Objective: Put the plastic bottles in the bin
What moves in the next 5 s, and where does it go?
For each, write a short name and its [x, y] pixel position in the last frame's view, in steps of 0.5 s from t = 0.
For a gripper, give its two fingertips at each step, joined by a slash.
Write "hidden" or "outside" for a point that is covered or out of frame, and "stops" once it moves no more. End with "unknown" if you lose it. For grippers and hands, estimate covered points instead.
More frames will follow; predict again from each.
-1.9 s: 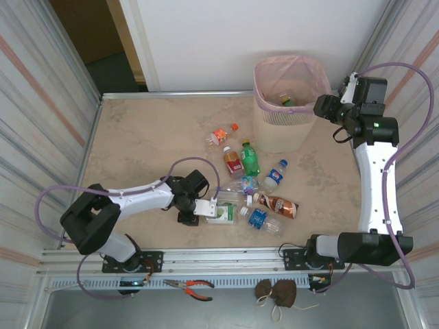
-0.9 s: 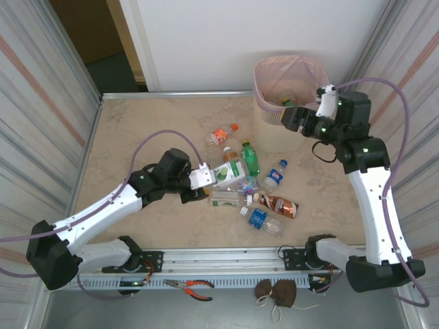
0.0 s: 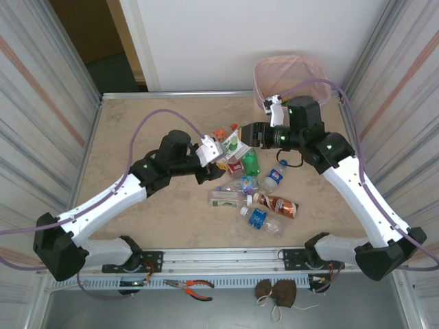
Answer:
square bottle with white and green label: [232, 147] [249, 124] [272, 95] [289, 81] [285, 90] hidden hidden hidden [281, 100] stops
robot's left gripper: [223, 157]/[227, 167] [222, 150]/[229, 165] [211, 144]/[220, 160] [208, 145]/[217, 161] [205, 145]/[215, 160] [203, 145]/[213, 161] [202, 145]/[212, 160] [204, 147]/[214, 161] [204, 134]/[214, 146] [210, 128]/[220, 140] [211, 136]/[220, 147]
robot's right gripper: [240, 133]/[249, 133] [244, 126]/[254, 125] [285, 77]/[295, 80] [298, 64]/[308, 67] [279, 88]/[288, 89] [270, 102]/[279, 102] [268, 108]/[283, 108] [274, 92]/[291, 92] [300, 83]/[319, 85] [311, 90]/[331, 93] [313, 97]/[333, 100]

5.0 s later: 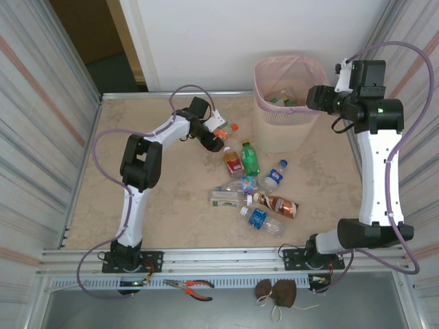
clear bottle with orange cap and label: [222, 134] [222, 135] [219, 131] [216, 125] [218, 122] [219, 122] [219, 121] [219, 120] [234, 104] [274, 80] [292, 84]
robot's left gripper: [211, 136]/[220, 147] [211, 137]/[219, 145] [207, 139]/[214, 147] [206, 128]/[214, 138] [210, 127]/[216, 139] [210, 128]/[216, 139] [210, 126]/[216, 138] [211, 125]/[217, 137] [210, 122]/[217, 136] [206, 125]/[214, 140] [205, 127]/[214, 141]
robot's right gripper: [313, 97]/[333, 100] [312, 97]/[333, 101] [310, 96]/[330, 100] [284, 97]/[299, 102] [249, 94]/[261, 99] [231, 96]/[241, 100] [229, 96]/[236, 99] [228, 95]/[233, 97] [243, 80]/[248, 82] [284, 51]/[291, 50] [292, 59]/[299, 55]

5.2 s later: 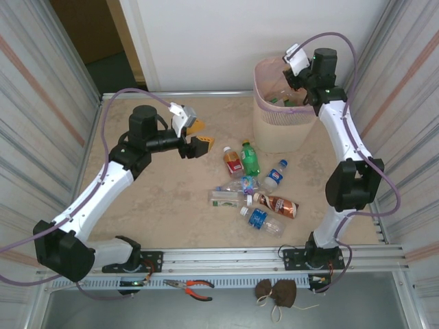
clear bottle with orange cap and label: [296, 88] hidden hidden [295, 97] stops
clear square bottle with white cap: [230, 199] [230, 199] [230, 199] [230, 199] [230, 199] [230, 199] [230, 199] [230, 199] [230, 199] [230, 189] [231, 169]
robot's left gripper: [205, 127]/[214, 141] [205, 129]/[214, 142] [205, 129]/[214, 142] [206, 129]/[214, 143] [208, 132]/[217, 145] [209, 141]/[217, 152] [211, 153]/[217, 168] [223, 182]/[223, 201] [222, 189]/[220, 205] [219, 195]/[218, 204] [215, 179]/[215, 188]
robot's right gripper: [288, 68]/[294, 63] [284, 83]/[289, 77] [276, 99]/[288, 86] [287, 81]/[303, 72] [300, 61]/[313, 63] [288, 83]/[296, 85] [288, 80]/[297, 82] [301, 67]/[313, 70] [307, 81]/[319, 84] [308, 84]/[319, 87] [303, 86]/[314, 90]

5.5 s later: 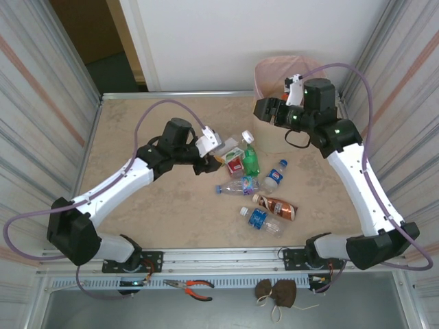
clear square bottle with white cap: [232, 149] [234, 138] [245, 121] [262, 97] [280, 74] [274, 82] [274, 91] [275, 97] stops
robot's left gripper: [220, 153]/[223, 162] [225, 141]/[230, 148] [226, 138]/[231, 148] [220, 130]/[228, 144] [217, 132]/[226, 145] [213, 131]/[222, 145] [212, 134]/[221, 147] [212, 135]/[221, 148] [216, 147]/[223, 161] [219, 169]/[222, 184] [219, 181]/[221, 195]
robot's right gripper: [255, 107]/[268, 110] [244, 114]/[254, 118] [243, 114]/[250, 117] [266, 86]/[273, 90] [294, 54]/[303, 55] [273, 69]/[281, 64] [265, 85]/[274, 78] [268, 82]/[282, 72] [276, 81]/[291, 74] [286, 92]/[303, 85] [288, 100]/[305, 92]

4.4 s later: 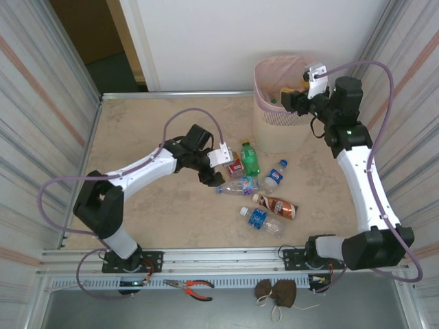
clear bottle with purple and blue label: [239, 186] [239, 186] [240, 184] [243, 173] [246, 161] [253, 135] [258, 122] [262, 118] [292, 87] [294, 90] [288, 99]
robot's left gripper: [220, 165]/[224, 180] [219, 180]/[221, 194] [219, 184]/[220, 194] [219, 185]/[220, 192] [223, 172]/[224, 179] [237, 147]/[240, 154] [246, 139]/[248, 145] [244, 131]/[249, 141] [232, 126]/[238, 137] [227, 128]/[233, 139] [225, 128]/[232, 139]
robot's right gripper: [284, 89]/[301, 82] [287, 98]/[305, 91] [288, 102]/[305, 95] [289, 102]/[306, 95] [292, 102]/[309, 98] [275, 104]/[288, 107] [257, 108]/[268, 112] [259, 105]/[267, 108] [295, 71]/[302, 77] [297, 74]/[304, 81] [285, 84]/[297, 92]

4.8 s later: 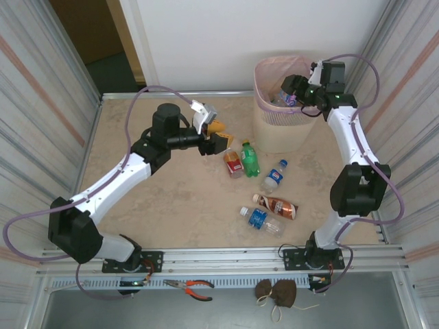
tea bottle with red and gold label: [233, 162] [233, 162] [233, 162] [233, 162] [233, 162] [233, 162] [229, 164] [228, 165] [228, 166] [228, 162] [228, 153]
robot's left gripper: [225, 128]/[232, 139] [225, 128]/[232, 139] [225, 128]/[232, 139] [226, 136]/[233, 145] [218, 144]/[230, 143] [220, 154]/[237, 149] [219, 165]/[237, 160] [221, 170]/[238, 168] [223, 171]/[239, 170] [223, 171]/[237, 171] [225, 154]/[237, 158]
robot's right gripper: [284, 84]/[295, 92] [291, 78]/[305, 85] [299, 78]/[309, 81] [298, 82]/[307, 85] [313, 86]/[324, 89] [322, 88]/[332, 92] [321, 89]/[331, 93] [320, 89]/[330, 93] [319, 89]/[329, 93] [319, 89]/[329, 93] [309, 91]/[318, 94]

